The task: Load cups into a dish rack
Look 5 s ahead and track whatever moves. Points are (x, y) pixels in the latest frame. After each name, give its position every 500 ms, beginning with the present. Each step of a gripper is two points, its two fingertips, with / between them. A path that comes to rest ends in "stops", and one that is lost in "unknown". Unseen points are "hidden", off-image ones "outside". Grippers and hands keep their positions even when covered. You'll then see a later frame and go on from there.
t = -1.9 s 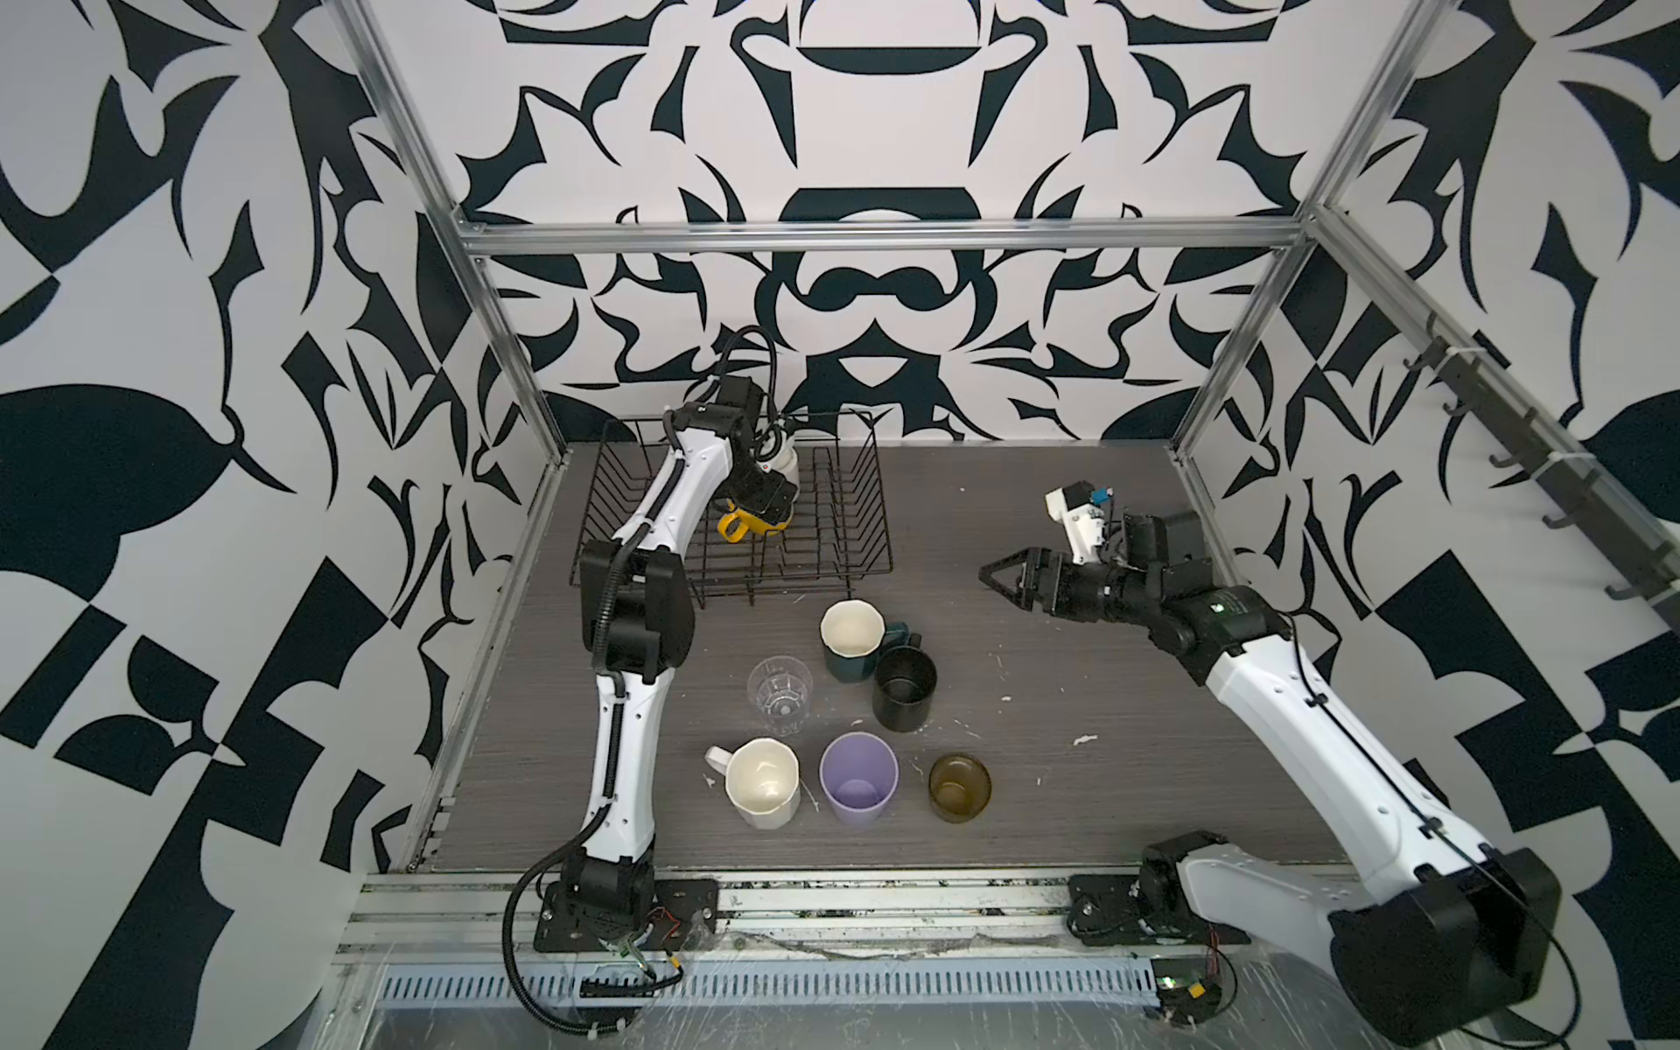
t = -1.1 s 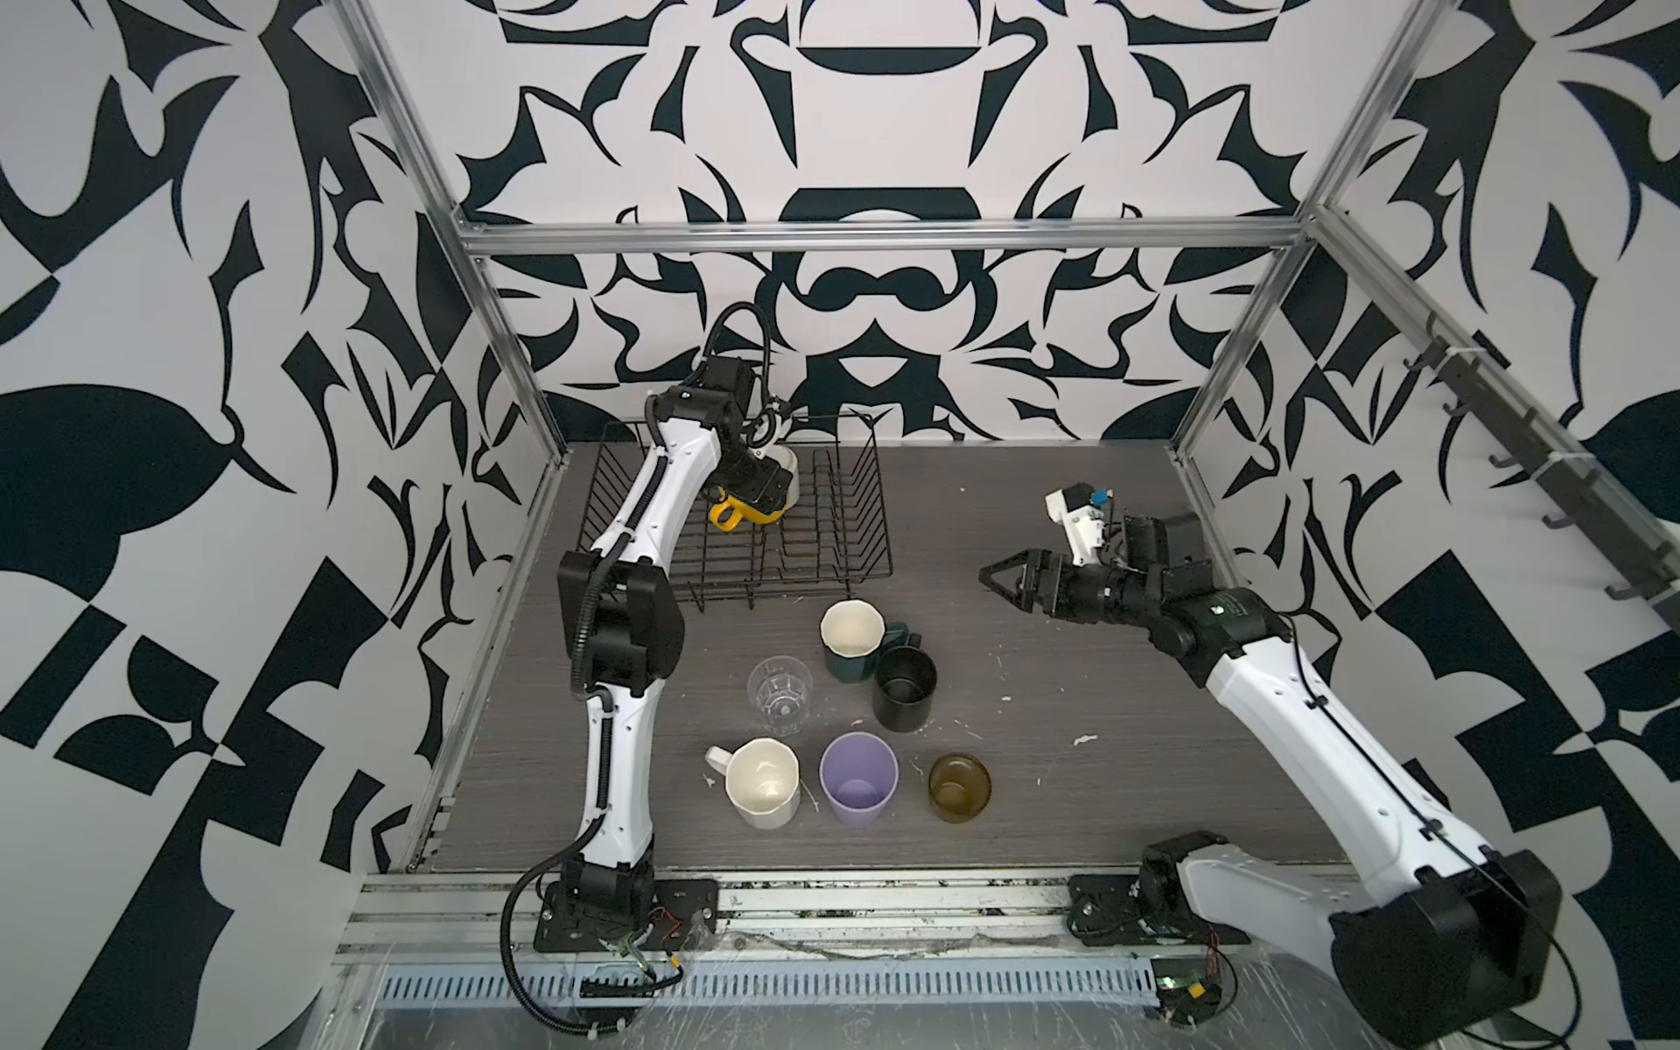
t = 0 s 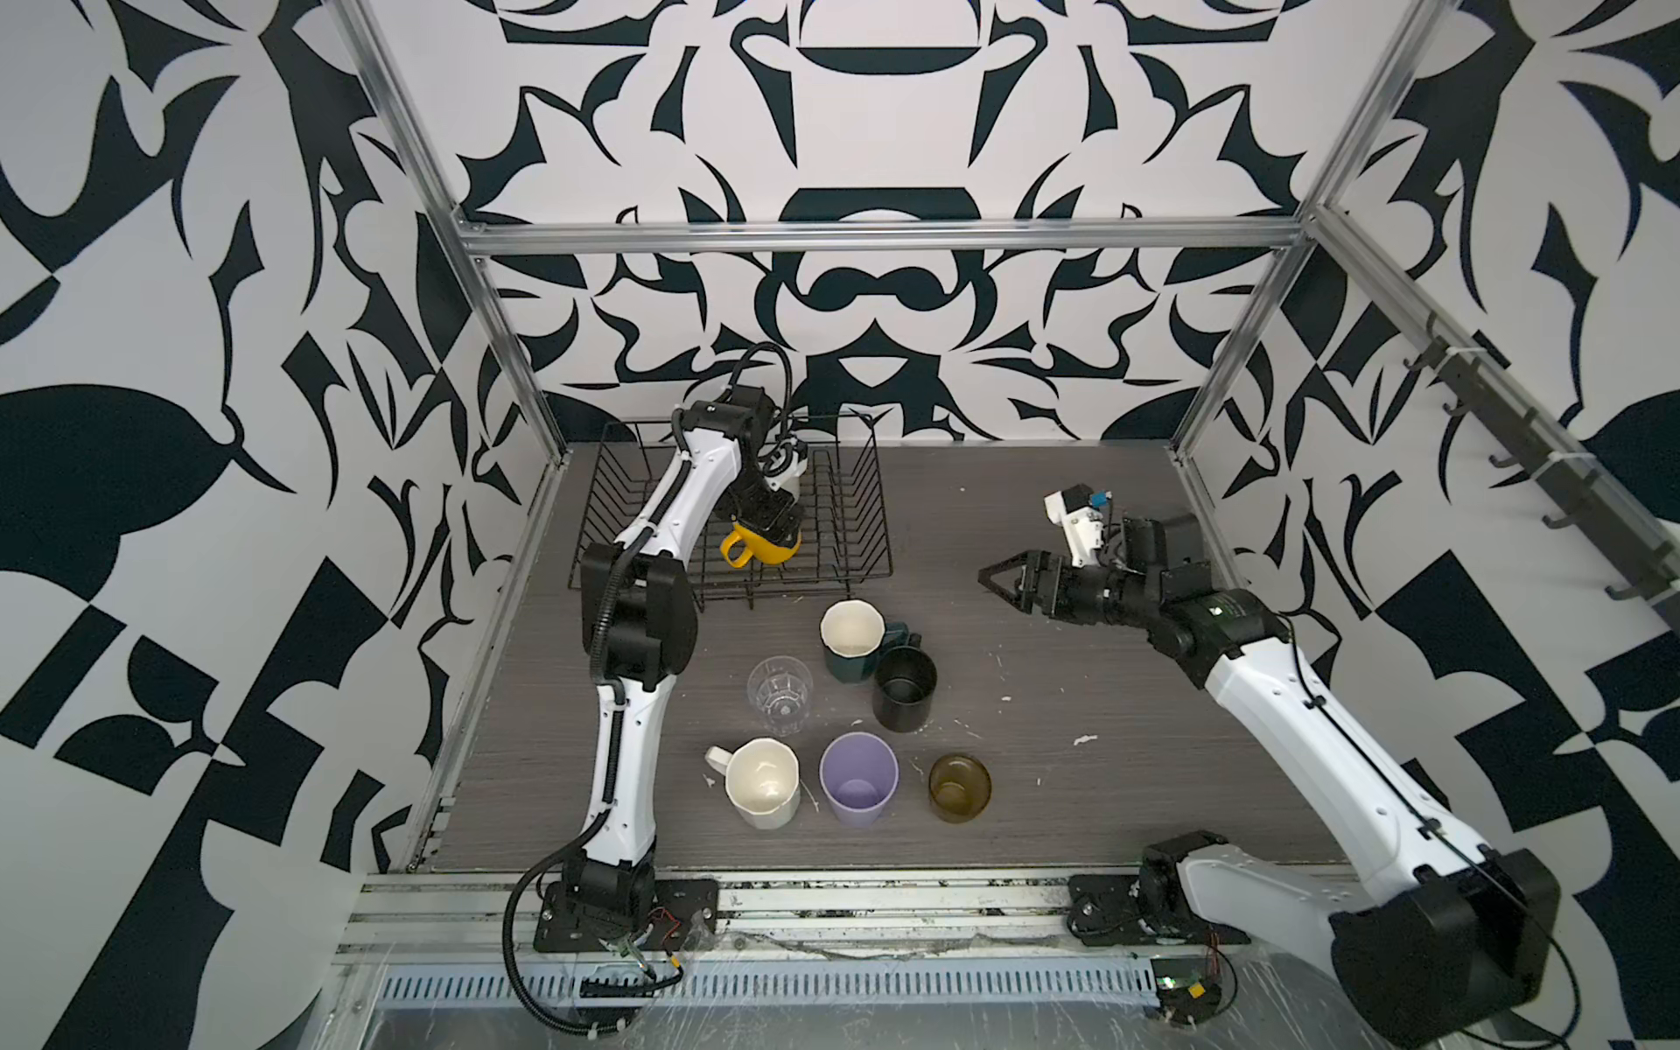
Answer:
left gripper: (751, 530)/(793, 541) (750, 530)/(794, 542) (749, 530)/(795, 543) (745, 520)/(793, 533) (765, 466)/(781, 475) (757, 467)/(775, 477) (747, 489)/(763, 499) (745, 579)/(754, 599) (759, 642)/(765, 662) (772, 669)/(775, 687) (774, 676)/(772, 695)
right gripper: (979, 570)/(979, 583) (979, 571)/(979, 584) (979, 572)/(979, 585) (982, 572)/(982, 585) (988, 591)/(989, 606) (973, 651)/(976, 667) (980, 688)/(985, 706) (969, 642)/(970, 658) (974, 609)/(976, 625) stops

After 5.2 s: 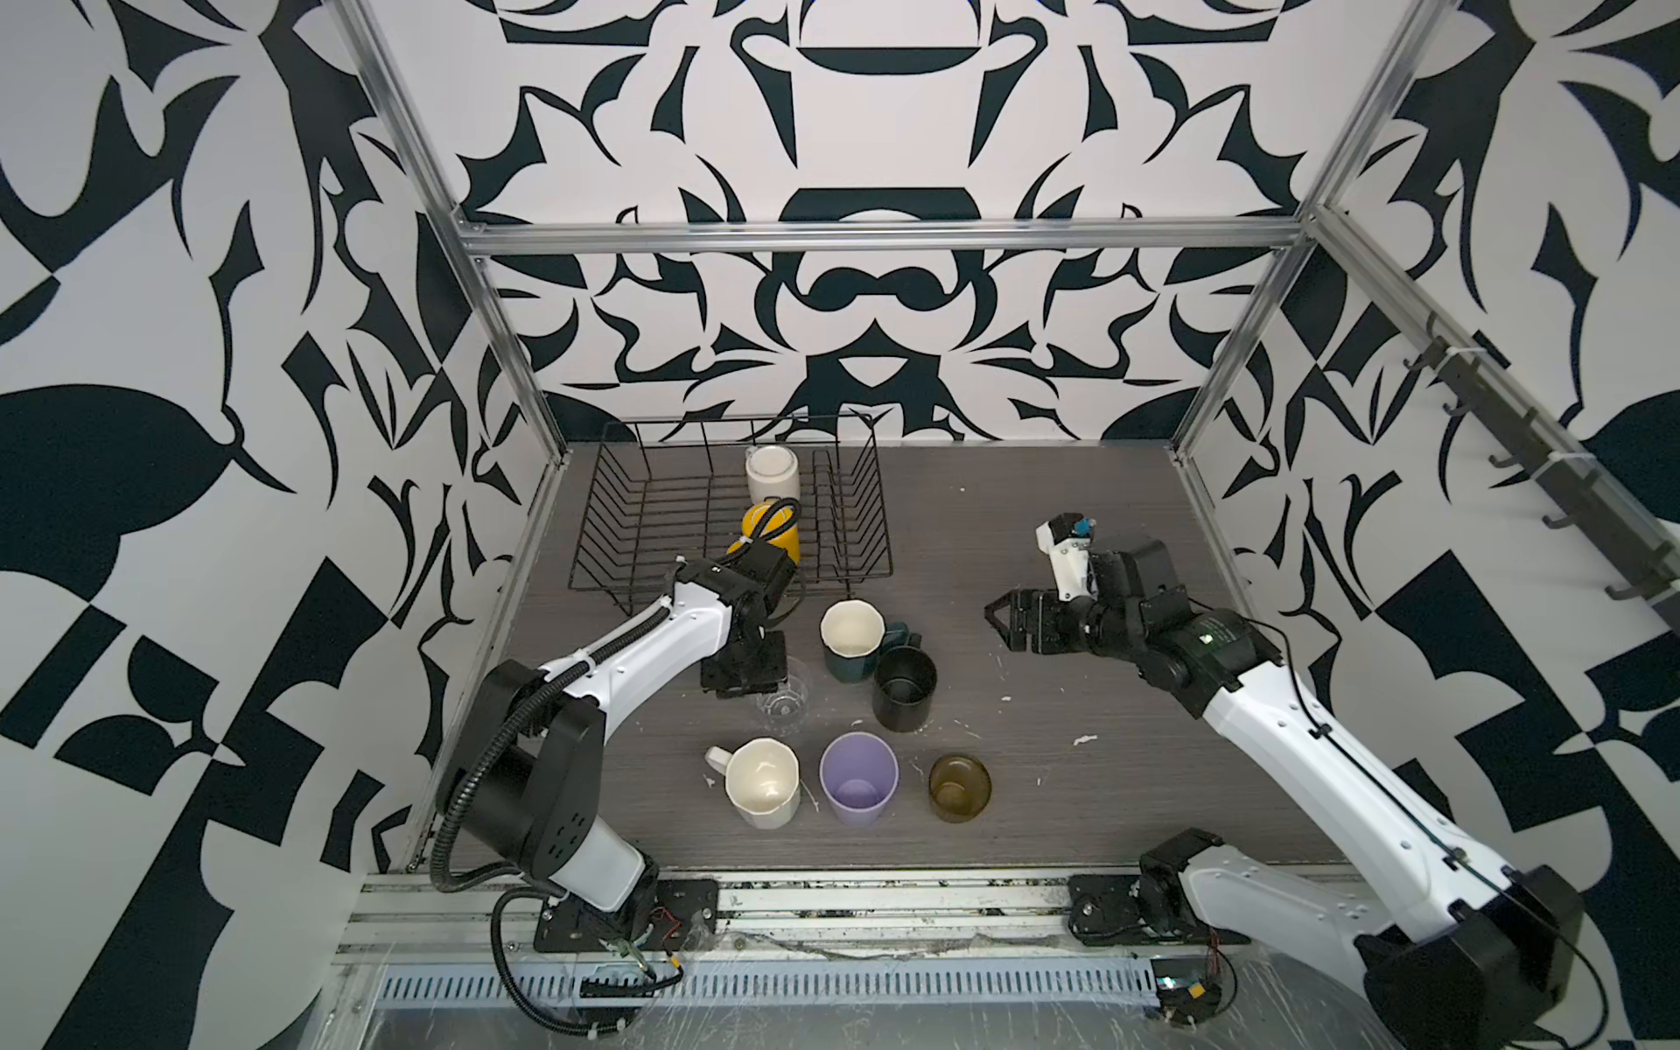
clear glass tumbler: (780, 693) (777, 690) (770, 687) (753, 631) (793, 565) (836, 534) (854, 526) (852, 523) (848, 520) (867, 534) (872, 536)
left gripper: (774, 677)/(769, 696) (771, 682)/(766, 696) (765, 679)/(760, 692) (749, 628)/(744, 642) (768, 566)/(765, 579) (805, 537)/(805, 548) (820, 529)/(820, 539) (820, 528)/(820, 538) (817, 526)/(817, 536) (833, 533)/(833, 544) (837, 533)/(837, 544)
right gripper: (984, 606)/(984, 619) (984, 606)/(984, 619) (984, 606)/(984, 619) (982, 604)/(982, 617) (953, 564)/(953, 577) (931, 533)/(929, 547) (912, 523)/(909, 537) (890, 513)/(887, 526) (874, 507)/(871, 520) (886, 517)/(884, 530) (873, 534)/(870, 548)

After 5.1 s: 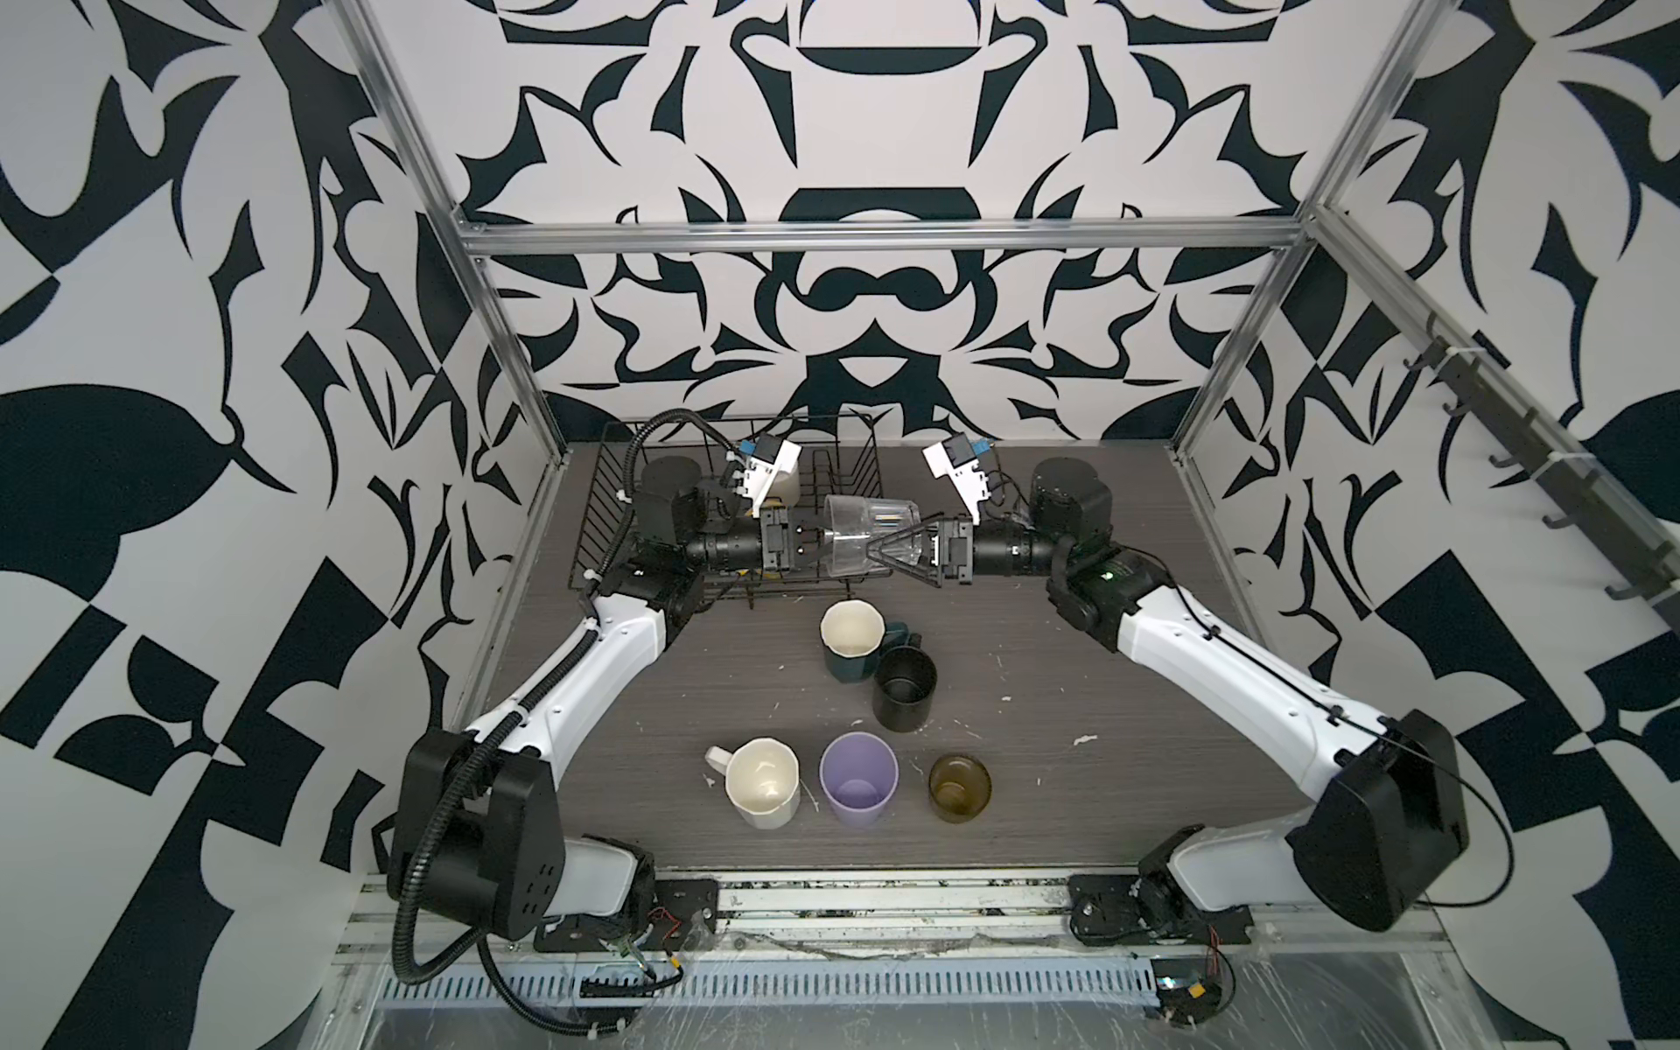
clear glass tumbler: (872, 535) (876, 535) (877, 535) (877, 535) (879, 534) (896, 521) (910, 495) (883, 468) (848, 460) (834, 481) (826, 489)
left gripper: (837, 533)/(837, 543) (842, 533)/(842, 543) (843, 533)/(843, 543) (843, 532)/(843, 545) (845, 528)/(845, 546) (836, 521)/(837, 541) (773, 517)/(778, 536) (691, 528)/(699, 549) (673, 544)/(681, 565) stops
right gripper: (869, 538)/(866, 551) (862, 535)/(859, 548) (861, 531)/(858, 545) (861, 531)/(858, 543) (861, 532)/(858, 542) (875, 518)/(872, 528) (892, 489)/(889, 500) (871, 463)/(868, 475) (842, 454)/(836, 471) (829, 474)/(824, 492) (823, 483)/(818, 501)

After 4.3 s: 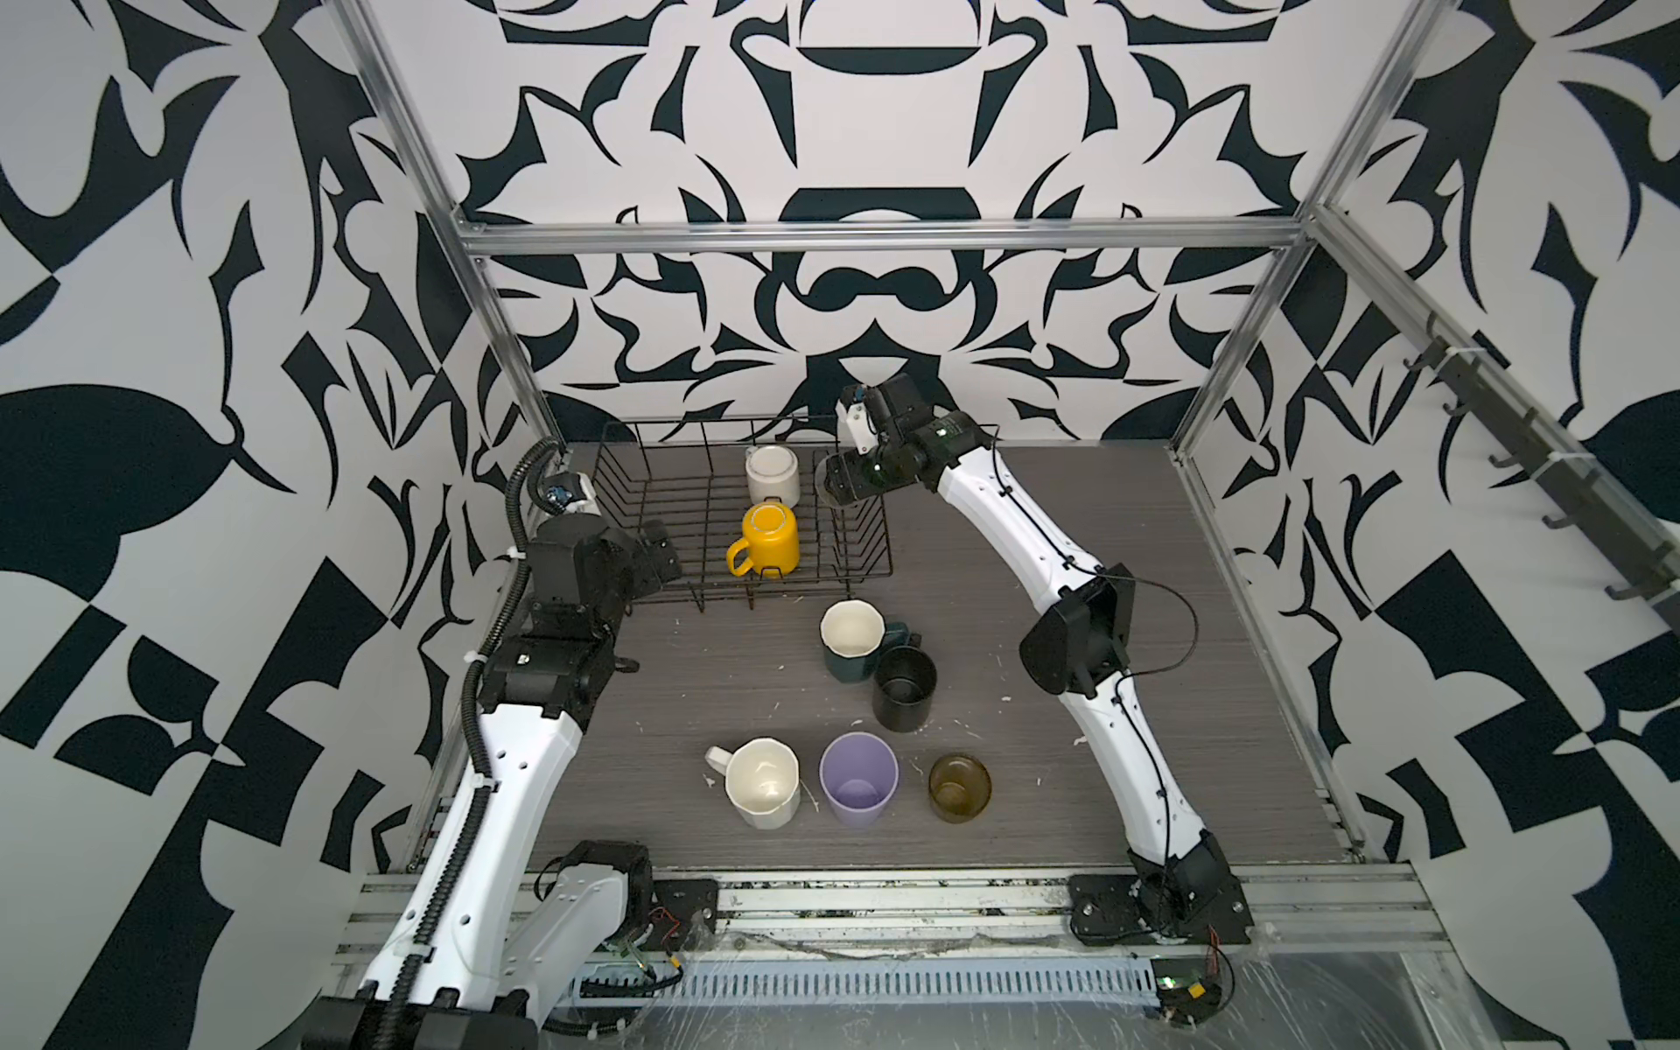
left gripper: (675, 549)/(682, 570) (679, 551)/(686, 572) (682, 554)/(690, 575) (685, 554)/(693, 575) (688, 554)/(696, 575) (689, 558)/(697, 579) (692, 568)/(700, 589) (705, 631)/(711, 654) (740, 706)/(736, 731) (772, 755)/(758, 781) (778, 764)/(762, 790)
right gripper: (832, 470)/(827, 488) (826, 479)/(820, 497) (819, 488)/(814, 507) (816, 488)/(811, 507) (816, 486)/(811, 509) (818, 481)/(816, 509) (834, 476)/(836, 503) (872, 491)/(875, 514) (894, 504)/(896, 524) (900, 512)/(903, 530) (906, 518)/(909, 536)

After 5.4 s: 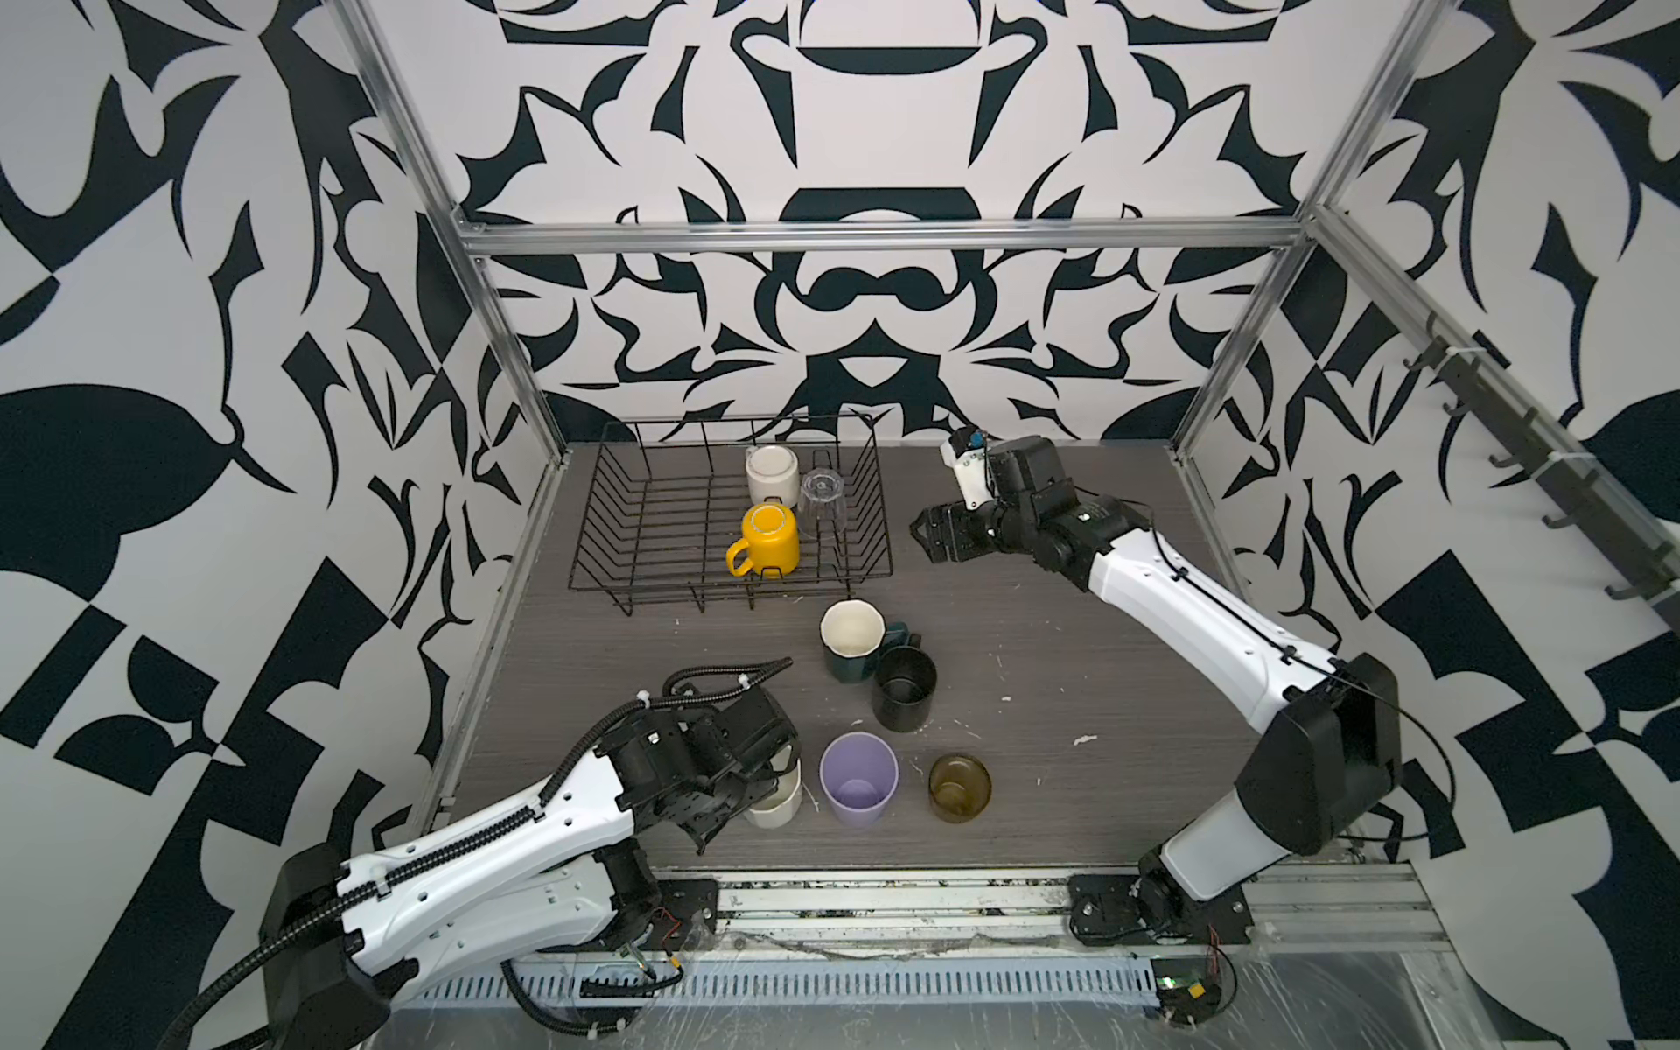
cream white mug: (761, 782) (769, 772) (725, 708) (718, 631) (768, 550) (817, 504) (835, 502) stops
left gripper: (785, 766)/(769, 790) (785, 764)/(774, 782) (722, 725)/(720, 741) (705, 661)/(709, 677) (750, 571)/(754, 585) (791, 517)/(793, 528) stops
right gripper: (911, 522)/(911, 538) (908, 525)/(911, 541) (908, 520)/(909, 534) (910, 507)/(908, 520) (919, 493)/(917, 506) (913, 494)/(913, 507) (865, 498)/(863, 511) (840, 496)/(835, 510) stops

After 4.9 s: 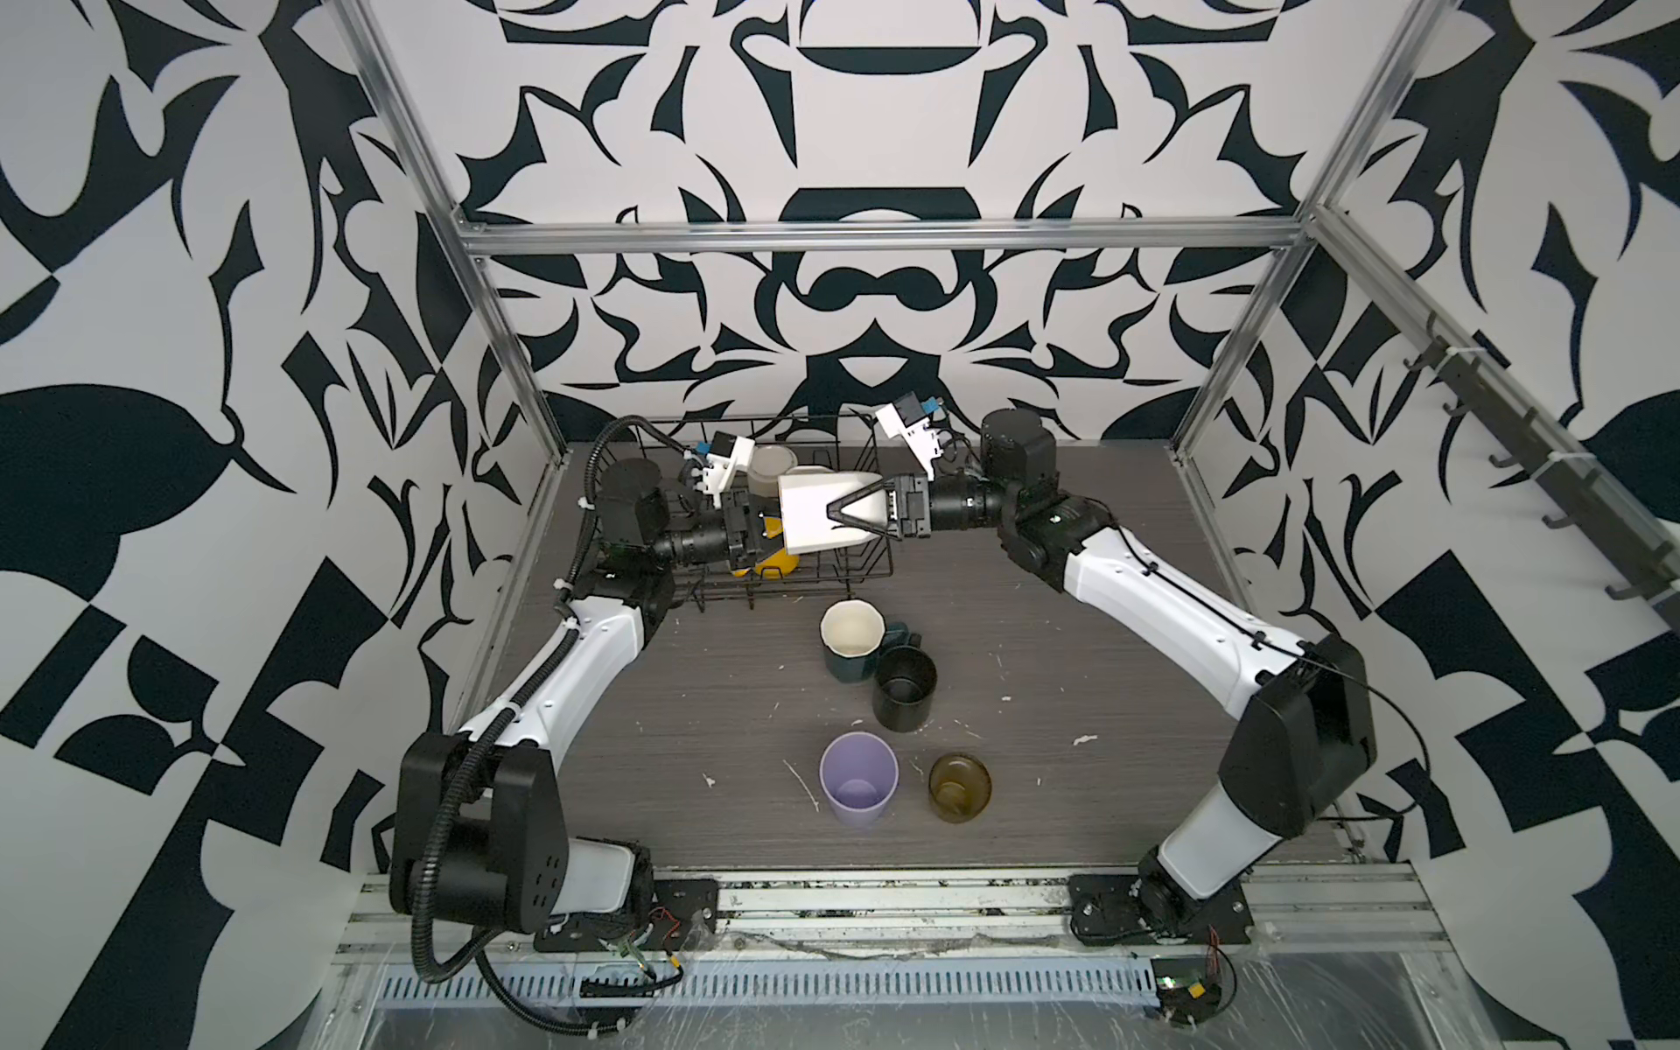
left gripper: (795, 525)/(798, 535) (794, 519)/(797, 533) (793, 512)/(796, 529) (795, 505)/(798, 526) (778, 497)/(781, 519) (732, 492)/(738, 514) (690, 513)/(698, 534) (677, 529)/(685, 552) (669, 540)/(677, 564) stops

